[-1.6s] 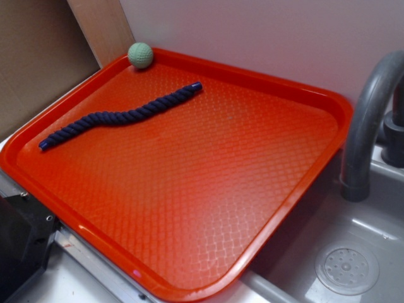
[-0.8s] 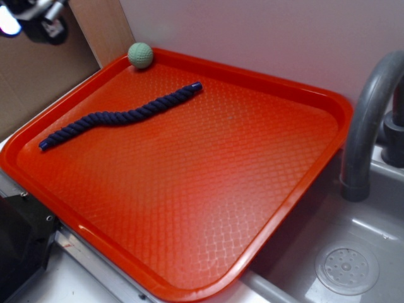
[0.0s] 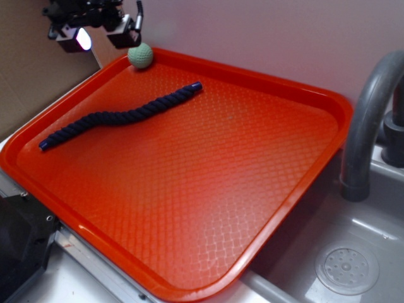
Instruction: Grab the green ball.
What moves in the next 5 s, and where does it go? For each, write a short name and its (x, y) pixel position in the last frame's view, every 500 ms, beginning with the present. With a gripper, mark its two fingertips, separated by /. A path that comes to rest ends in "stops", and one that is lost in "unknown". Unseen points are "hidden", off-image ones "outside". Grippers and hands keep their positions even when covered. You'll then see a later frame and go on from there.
robot's right gripper: (89, 43)/(128, 38) (91, 40)/(130, 34) (97, 44)/(135, 39) (108, 58)/(143, 53) (110, 53)/(143, 48) (119, 50)/(152, 45) (134, 56)/(160, 52) (145, 58)/(164, 55) (146, 58)/(165, 56) (144, 61)/(162, 58) (116, 50)/(126, 48)

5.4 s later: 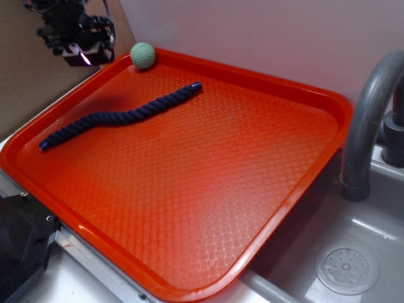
green ball: (143, 56) (143, 56) (142, 55) (141, 55) (140, 55) (138, 56) (137, 57) (139, 56) (139, 56) (134, 58) (111, 43)
robot's right gripper: (110, 57)/(120, 57) (112, 68)/(122, 68) (138, 65)/(157, 66) (146, 58)/(180, 60) (142, 55)/(177, 56) (133, 56)/(167, 57) (134, 59)/(167, 62) (139, 58)/(160, 60) (143, 58)/(158, 59) (143, 60)/(158, 60) (116, 46)/(132, 46)

